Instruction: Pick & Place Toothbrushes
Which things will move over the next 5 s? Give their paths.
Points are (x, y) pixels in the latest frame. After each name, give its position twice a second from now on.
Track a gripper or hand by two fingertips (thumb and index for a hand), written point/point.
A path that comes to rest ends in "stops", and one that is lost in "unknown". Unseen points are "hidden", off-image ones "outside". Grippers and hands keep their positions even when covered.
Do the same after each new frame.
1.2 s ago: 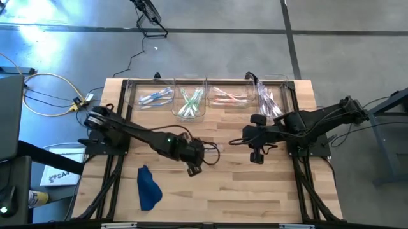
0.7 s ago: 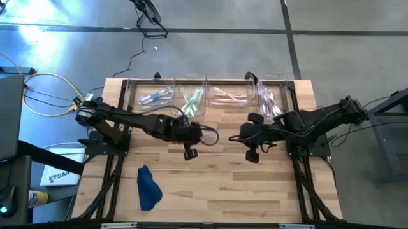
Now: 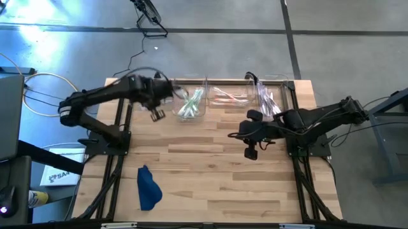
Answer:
wrapped blue toothbrush: (171, 97) (149, 86) (153, 91) (155, 95) stops
hand on the right: outside outside outside outside outside outside (400, 136)/(404, 151) outside outside (356, 8)/(362, 7) outside
robot's left gripper: (157, 103)/(157, 104) (145, 87)/(145, 87) (148, 87)/(148, 87) (148, 88)/(149, 91) (149, 86)/(151, 91) (177, 85)/(177, 91) (189, 92)/(188, 100) (187, 98)/(185, 106) (168, 103)/(168, 112) (153, 111)/(154, 120) (147, 108)/(149, 116)
robot's right gripper: (236, 138)/(236, 137) (236, 134)/(236, 134) (235, 129)/(235, 129) (235, 127)/(235, 127) (235, 127)/(235, 127) (233, 127)/(233, 127) (232, 113)/(232, 113) (232, 114)/(232, 114) (247, 108)/(247, 107) (264, 109)/(264, 109) (281, 106)/(281, 106)

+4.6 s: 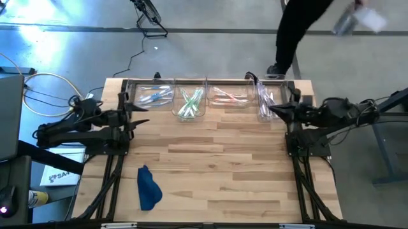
robot's left gripper: (151, 111)/(152, 120) (147, 108)/(149, 116) (151, 109)/(153, 116) (156, 111)/(158, 119) (159, 115)/(161, 122) (161, 120)/(163, 126) stops
robot's right gripper: (268, 108)/(268, 108) (283, 105)/(283, 105) (288, 105)/(288, 105) (279, 110)/(279, 110) (266, 140)/(266, 140) (260, 148)/(260, 147) stops

